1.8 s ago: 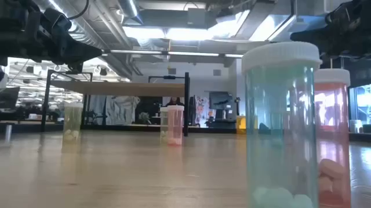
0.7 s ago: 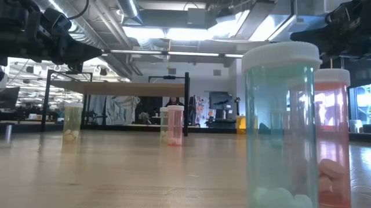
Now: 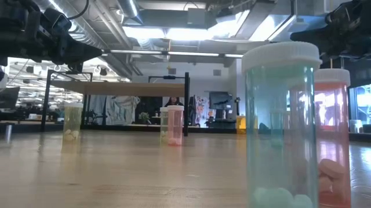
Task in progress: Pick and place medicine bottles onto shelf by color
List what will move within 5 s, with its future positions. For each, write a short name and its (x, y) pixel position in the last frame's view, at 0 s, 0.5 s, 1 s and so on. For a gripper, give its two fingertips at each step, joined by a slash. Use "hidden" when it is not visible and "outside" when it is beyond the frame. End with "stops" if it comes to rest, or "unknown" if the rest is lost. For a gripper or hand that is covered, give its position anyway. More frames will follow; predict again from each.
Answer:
robot's left gripper: (100, 52)/(100, 52) (100, 52)/(100, 52) (92, 8)/(92, 8) (96, 13)/(96, 13) (100, 22)/(100, 22) (97, 23)/(97, 23) (97, 31)/(100, 23) (101, 31)/(102, 19) (88, 31)/(83, 20) (77, 49)/(70, 39) (76, 73)/(67, 67)
robot's right gripper: (291, 37)/(290, 37) (291, 36)/(290, 36) (291, 36)/(290, 36) (291, 33)/(291, 33) (283, 21)/(282, 22) (270, 25)/(270, 25) (267, 24)/(267, 25) stops

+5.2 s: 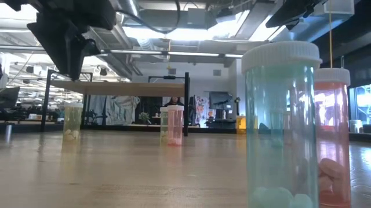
robot's left gripper: (77, 80)/(69, 76) (84, 89)/(76, 86) (81, 98)/(74, 96) (78, 102)/(70, 100) (78, 102)/(70, 100) (78, 102)/(70, 100) (77, 102)/(69, 100) (80, 102)/(70, 99) (80, 111)/(68, 108) (85, 119)/(74, 119) (83, 120)/(72, 119)

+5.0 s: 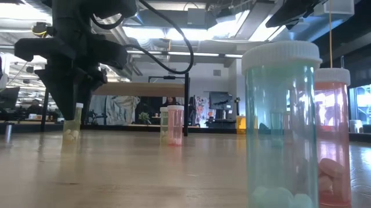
yellow pill bottle: (72, 123) (73, 123) (79, 111) (94, 87) (117, 55) (123, 43) (111, 52) (103, 65) (97, 71) (98, 73) (97, 76)
robot's left gripper: (83, 120)/(72, 119) (81, 120)/(74, 119) (80, 118)/(75, 118) (97, 85)/(94, 82) (132, 51)/(133, 47) (127, 41)/(129, 38) (109, 53)/(112, 52) (102, 66)/(106, 67) (97, 71)/(102, 71) (98, 72)/(103, 72) (98, 78)/(103, 78)
robot's right gripper: (265, 26)/(265, 27) (265, 26)/(265, 27) (265, 26)/(265, 27) (265, 26)/(265, 27) (262, 21)/(262, 22) (259, 2)/(259, 2) (255, 5)/(255, 6) stops

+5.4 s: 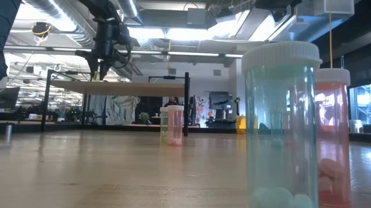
robot's left gripper: (96, 78)/(101, 78) (95, 77)/(100, 78) (95, 77)/(100, 78) (94, 77)/(100, 78) (94, 77)/(100, 78) (93, 77)/(99, 78) (94, 77)/(99, 78) (93, 77)/(100, 78) (92, 75)/(98, 77) (92, 68)/(99, 69) (96, 55)/(102, 56)

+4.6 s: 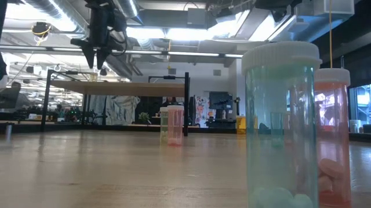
robot's left gripper: (92, 66)/(99, 67) (99, 51)/(105, 51) (112, 27)/(118, 24) (117, 4)/outside outside outside stops
robot's right gripper: (255, 5)/(254, 6) (255, 5)/(254, 6) (254, 2)/(253, 3) (257, 4)/(257, 5) outside outside/(267, 1) (280, 6)/(265, 23) (283, 49)/(265, 61) (282, 80)/(264, 88) (282, 100)/(265, 105) (283, 106)/(266, 110)

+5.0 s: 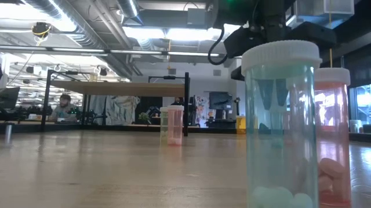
teal pill bottle: (278, 126) (278, 126) (278, 126) (278, 126) (277, 126) (276, 124) (260, 100) (222, 49) (192, 14) (176, 2) (172, 1)
robot's right gripper: (283, 106)/(266, 110) (282, 106)/(266, 110) (283, 115)/(266, 118) (285, 116)/(267, 119) (282, 117)/(268, 119) (281, 117)/(270, 118) (263, 89)/(255, 93) (218, 33)/(217, 37) (192, 0)/(192, 3) outside outside

